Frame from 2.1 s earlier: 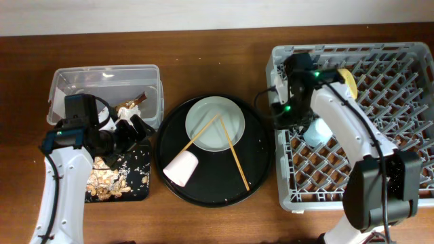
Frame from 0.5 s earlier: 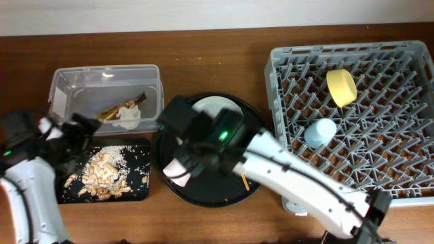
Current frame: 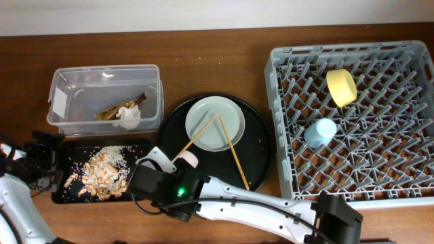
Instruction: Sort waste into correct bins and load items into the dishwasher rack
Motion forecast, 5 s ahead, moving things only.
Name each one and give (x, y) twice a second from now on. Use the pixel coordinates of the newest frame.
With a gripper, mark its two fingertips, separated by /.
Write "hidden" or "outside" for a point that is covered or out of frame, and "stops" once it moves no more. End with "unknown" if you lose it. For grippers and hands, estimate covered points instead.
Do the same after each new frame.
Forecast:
pink cup: (181, 166) (174, 153) (175, 154) (178, 152) (186, 150) (192, 153) (196, 157) (201, 162) (218, 170) (229, 172) (236, 171)
wooden chopstick: (193, 140) (190, 129) (189, 129) (188, 129) stops
wooden chopstick: (234, 152) (234, 152) (234, 152) (234, 152) (234, 152) (236, 152) (239, 150) (242, 148) (242, 147) (243, 148) (249, 149)
robot's right gripper: (169, 179)/(179, 168) (171, 179)/(179, 169) (162, 178)/(170, 167) (160, 162)/(171, 150) (182, 154)/(188, 147) (188, 148)/(190, 146) (175, 175)/(184, 166) (197, 175)/(204, 166) (239, 192)/(252, 174) (236, 197)/(249, 179) (233, 183)/(245, 167)

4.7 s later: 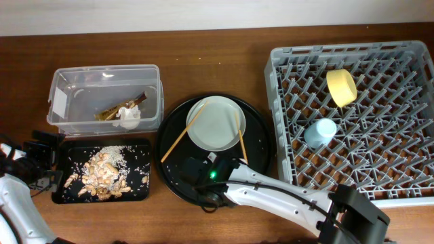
pink cup: (231, 171) (238, 171) (240, 170) (244, 168) (270, 150) (318, 67) (323, 50) (318, 64) (317, 67) stops
robot's right gripper: (235, 189)/(247, 172) (236, 183)/(245, 169) (241, 179)/(245, 174) (247, 169)/(247, 169) (253, 142)/(253, 142) (337, 40)/(337, 40) (323, 54)/(323, 54) (316, 60)/(317, 58) (315, 73)/(335, 58) (332, 52)/(332, 52) (320, 63)/(321, 63)

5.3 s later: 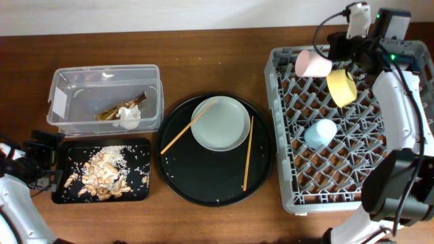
pink cup: (313, 64) (311, 65) (289, 81) hidden (290, 83) stops
wooden chopstick: (189, 126) (189, 126) (189, 126) (189, 126) (189, 126) (189, 126) (188, 126) (186, 123) (226, 115) (289, 130) (292, 143)
robot's right gripper: (328, 35)/(328, 35) (303, 52)/(303, 52) (301, 60)/(301, 60) (216, 105)/(220, 104) (167, 124)/(177, 126) (176, 123)/(185, 127) (178, 130)/(186, 134) (182, 134)/(183, 134) (233, 114)/(233, 114) (297, 137)/(297, 137) (292, 142)/(298, 141)

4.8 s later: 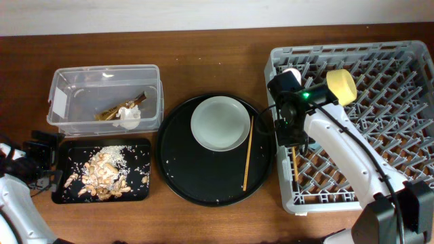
wooden chopstick: (248, 153) (248, 153) (248, 153) (248, 153) (253, 144) (273, 129) (293, 139) (292, 143) stops
robot's right gripper: (293, 140)/(302, 138) (262, 144)/(268, 143) (248, 146)/(254, 147) (241, 153)/(247, 153) (248, 156)/(248, 156) (277, 135)/(277, 135) (294, 136)/(299, 135) (268, 128)/(277, 128) (210, 133)/(218, 129) (202, 147)/(212, 138) (208, 151)/(212, 148)

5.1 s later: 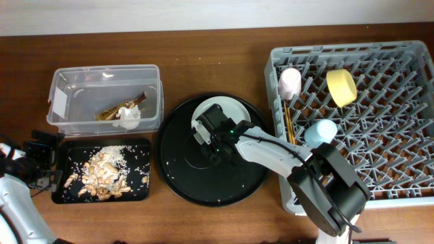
small grey plate: (221, 123) (246, 116) (270, 109) (294, 101) (315, 88) (324, 84) (320, 88) stops
robot's right gripper: (208, 152)/(212, 148) (210, 154)/(214, 149) (207, 148)/(207, 148) (300, 104)/(300, 104) (324, 66)/(324, 66) (333, 66)/(339, 70) (327, 70)/(359, 76) (339, 76)/(376, 84) (337, 84)/(383, 84) (324, 152)/(369, 144) (298, 150)/(332, 146)

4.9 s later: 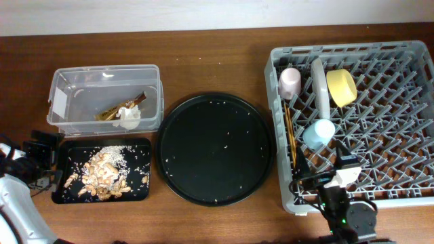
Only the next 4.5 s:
robot's left gripper: (61, 169)/(63, 135) (61, 169)/(63, 135) (61, 169)/(63, 135) (83, 152)/(93, 120) (114, 169)/(136, 149) (124, 154)/(153, 153) (104, 155)/(143, 156) (100, 158)/(137, 154) stops

